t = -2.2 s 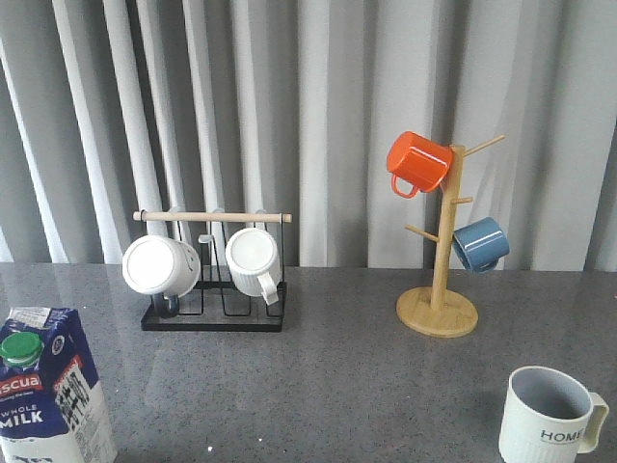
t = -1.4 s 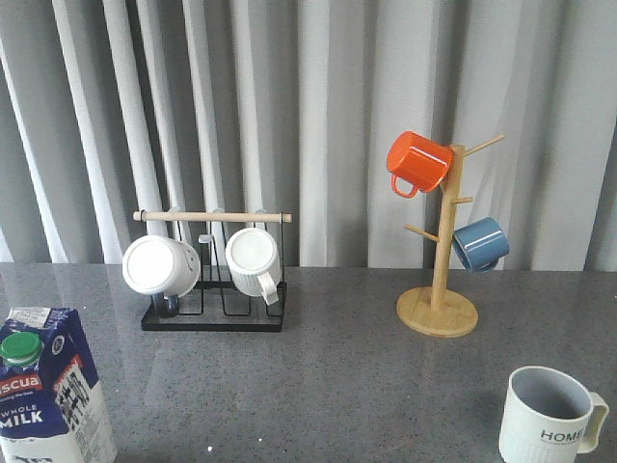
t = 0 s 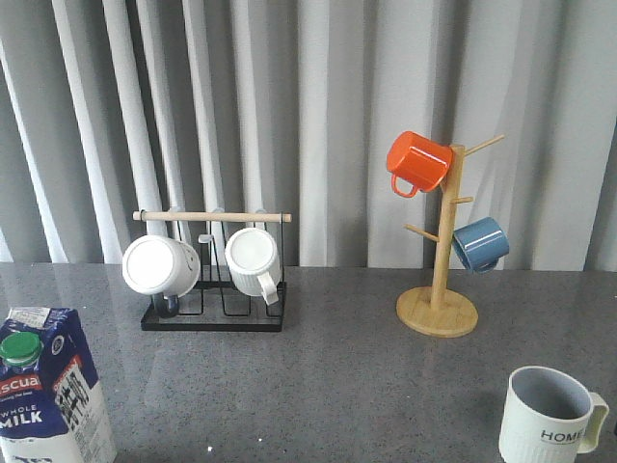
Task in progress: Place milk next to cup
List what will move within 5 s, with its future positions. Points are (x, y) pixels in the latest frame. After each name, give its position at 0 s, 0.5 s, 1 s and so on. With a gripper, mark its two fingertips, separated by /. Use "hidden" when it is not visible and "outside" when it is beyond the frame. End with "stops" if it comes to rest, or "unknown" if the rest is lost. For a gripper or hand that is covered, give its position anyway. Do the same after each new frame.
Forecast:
white HOME mug: (550, 418) (550, 418) (550, 418) (550, 418) (550, 418) (550, 418) (550, 418) (550, 418) (550, 418) (550, 418) (517, 402)
robot's right gripper: outside outside outside outside outside outside outside outside outside outside (615, 440)/outside

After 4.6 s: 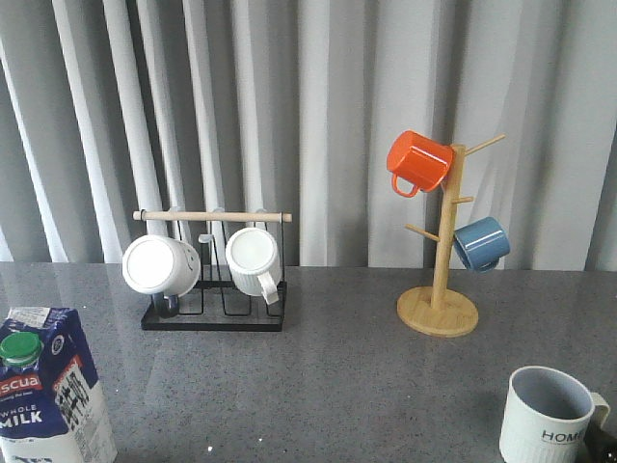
white HOME mug: (550, 418) (508, 397) (451, 393) (388, 410) stops
robot's right gripper: outside (603, 435)/(606, 435) (480, 392)/(483, 392) (448, 418)/(451, 417) (442, 419)/(450, 418) (446, 429)/(468, 424) (477, 407)/(501, 401) outside outside stops

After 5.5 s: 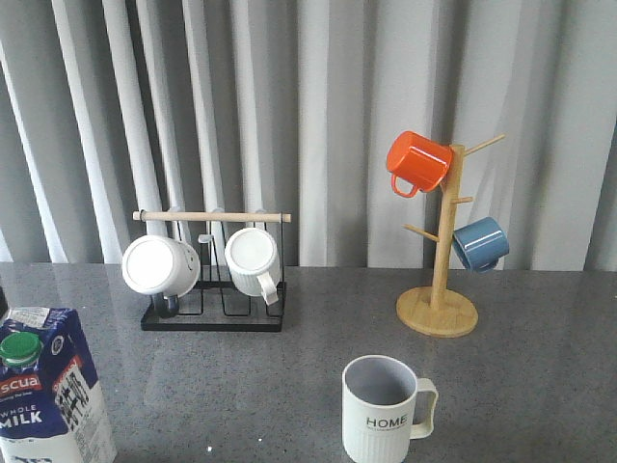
blue and white milk carton: (51, 397) (51, 397) (51, 397) (51, 397) (53, 397) (57, 393) (57, 389) (69, 362) (142, 331) (224, 331) (266, 355)
robot's left gripper: outside outside/(39, 313) outside/(70, 322) (3, 348)/(74, 348) (9, 368)/(74, 365) (32, 366)/(68, 363) (32, 361)/(67, 358) (5, 348)/(45, 339) (95, 275)/(138, 266) (257, 313)/(297, 310) (278, 338)/(315, 335)

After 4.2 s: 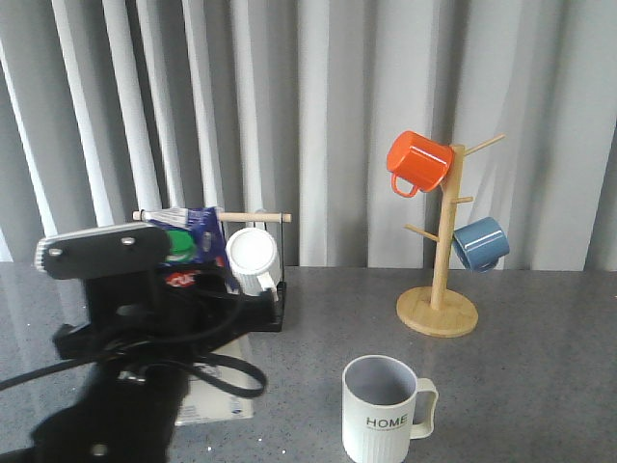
blue and white milk carton: (199, 316) (241, 340) (283, 364) (303, 376) (292, 371) (288, 370) (296, 375) stops
robot's left gripper: (172, 276)/(213, 268) (277, 331)/(315, 329) (286, 339)/(322, 337) (293, 344)/(330, 343) (270, 333)/(307, 330) (276, 336)/(312, 333) (289, 344)/(324, 343) (284, 343)/(323, 342) (275, 361)/(342, 358) (257, 299)/(330, 292) (248, 138)/(254, 138)

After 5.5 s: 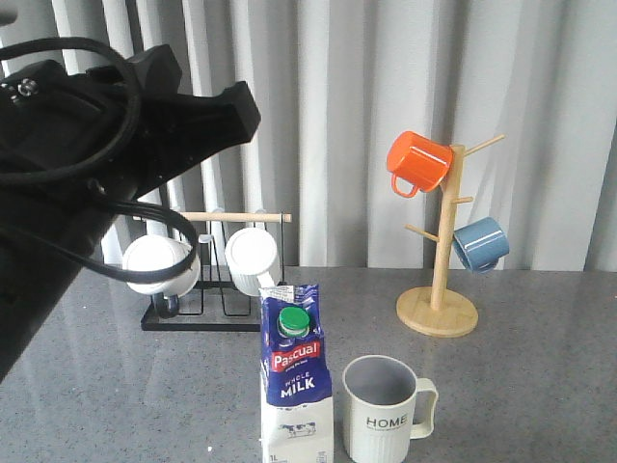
robot's left gripper: (160, 57)/(160, 57) outside (76, 137)/(76, 137) outside outside outside outside outside stops

